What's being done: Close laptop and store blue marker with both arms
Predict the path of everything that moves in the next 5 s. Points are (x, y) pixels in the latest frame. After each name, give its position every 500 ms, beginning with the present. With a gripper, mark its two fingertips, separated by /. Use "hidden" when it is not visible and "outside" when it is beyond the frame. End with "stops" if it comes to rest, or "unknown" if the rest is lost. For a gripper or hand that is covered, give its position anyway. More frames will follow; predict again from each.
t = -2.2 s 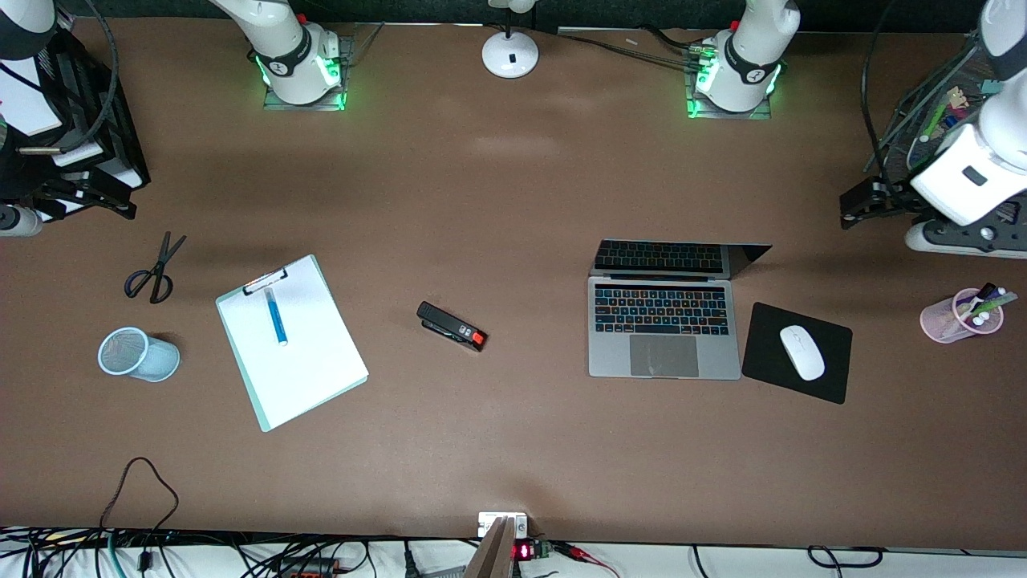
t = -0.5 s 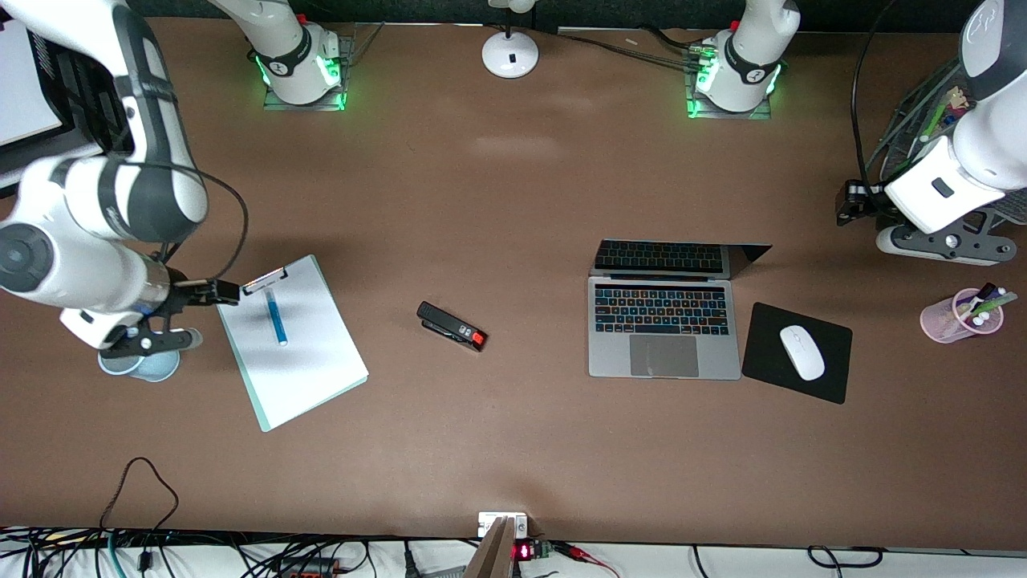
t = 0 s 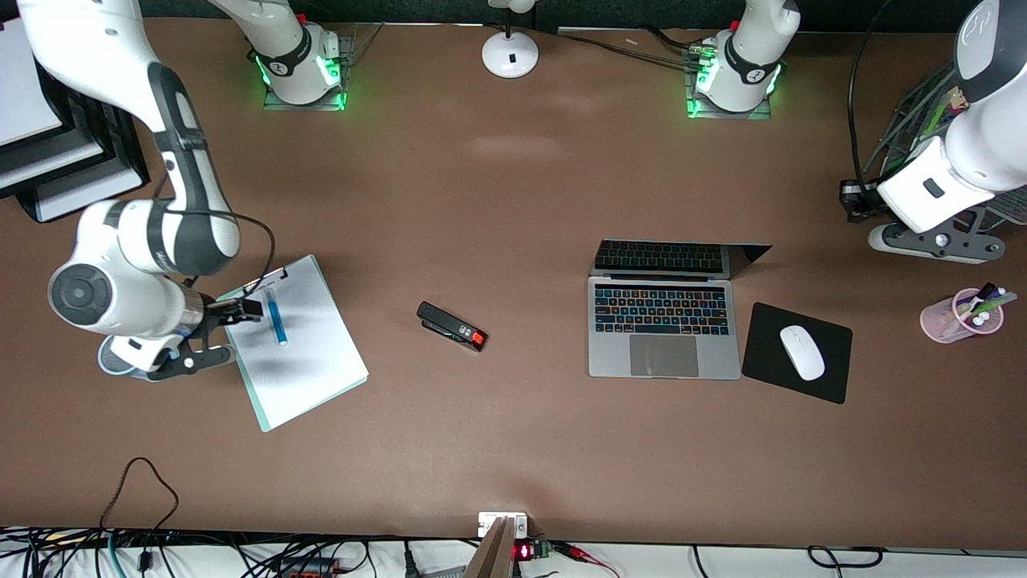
blue marker: (276, 315) (276, 315) (276, 315) (276, 315) (276, 315) (276, 315) (276, 315) (266, 317) (207, 332) (150, 344) (121, 339)
robot's left gripper: (850, 218)/(851, 218) (783, 213)/(783, 213) (714, 219)/(714, 219) (689, 217)/(689, 217) (684, 230)/(684, 230) (685, 249)/(686, 249) (677, 273)/(678, 274) (676, 299)/(677, 299) (673, 316)/(674, 316) (669, 333)/(670, 333) (669, 351)/(670, 351)
robot's right gripper: (207, 329)/(254, 317) (227, 348)/(271, 332) (257, 349)/(296, 333) (267, 345)/(295, 332) (268, 344)/(290, 334) (270, 343)/(288, 334) (274, 340)/(283, 336) (274, 342)/(282, 338) (246, 355)/(255, 351) (149, 357)/(159, 350) (128, 352)/(137, 343)

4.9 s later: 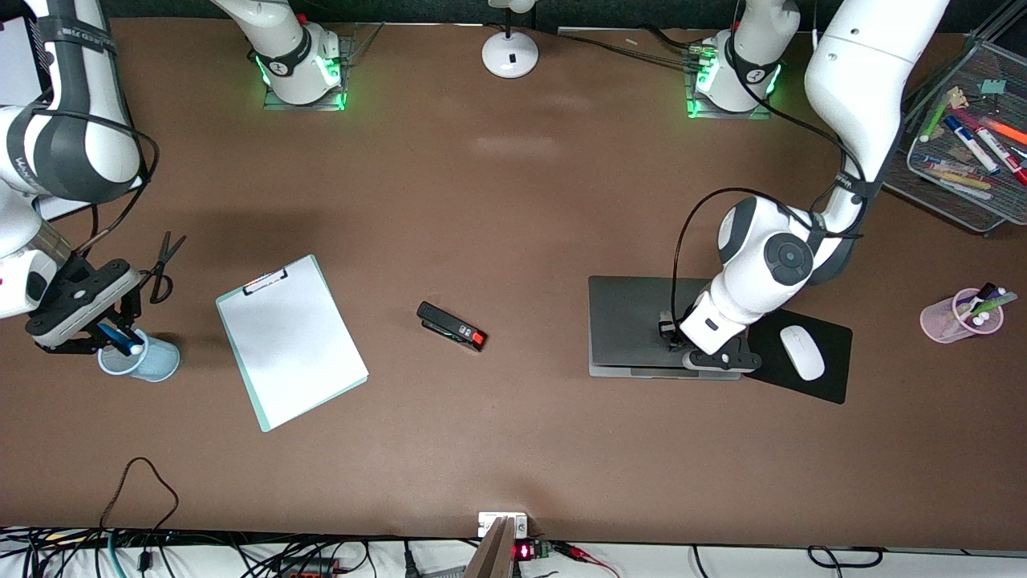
blue marker: (119, 340) (131, 336) (138, 329) (125, 321) (125, 323) (123, 325) (123, 339) (133, 339) (132, 340) (133, 340) (137, 347)
robot's left gripper: (671, 348)/(671, 348) (668, 355)/(668, 355) (666, 355)/(666, 355) (668, 358)/(669, 358) (686, 342)/(687, 342) (722, 313)/(722, 313) (773, 298)/(773, 299) (816, 260)/(817, 260) (832, 213)/(856, 217) (831, 198)/(895, 208) (845, 194)/(912, 200)
robot's right gripper: (126, 352)/(136, 344) (137, 344)/(145, 334) (152, 332)/(156, 323) (140, 318)/(143, 309) (139, 317)/(142, 308) (135, 315)/(138, 307) (135, 332)/(138, 324) stops

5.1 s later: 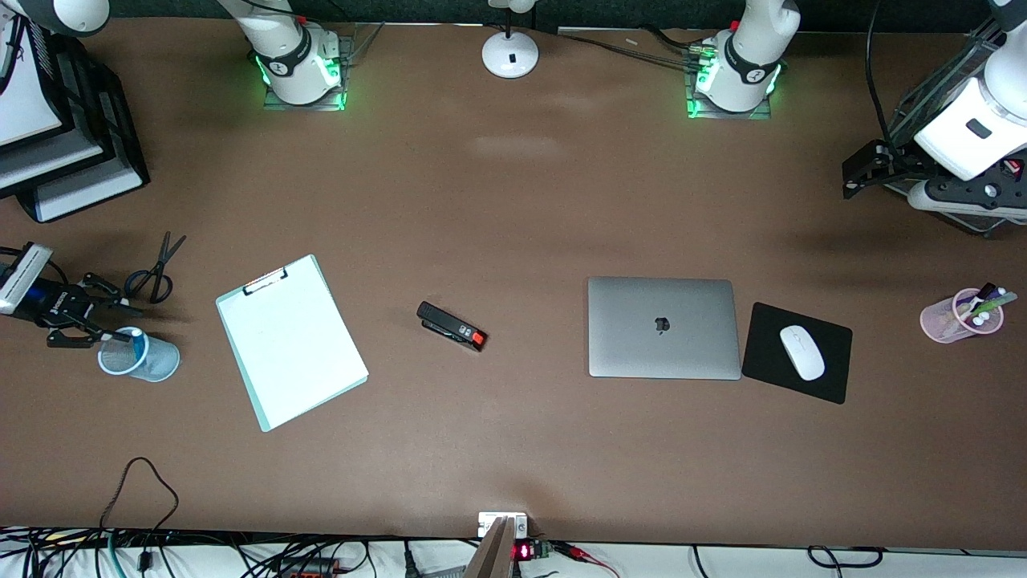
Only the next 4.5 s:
robot's right gripper: (134, 337)/(144, 315) (114, 344)/(133, 297) (106, 327)/(125, 277) (140, 300)/(166, 259) (172, 273)/(214, 256) (137, 237)/(195, 235) (38, 222)/(105, 219) (35, 219)/(101, 220) (47, 205)/(111, 205) (44, 194)/(108, 194)

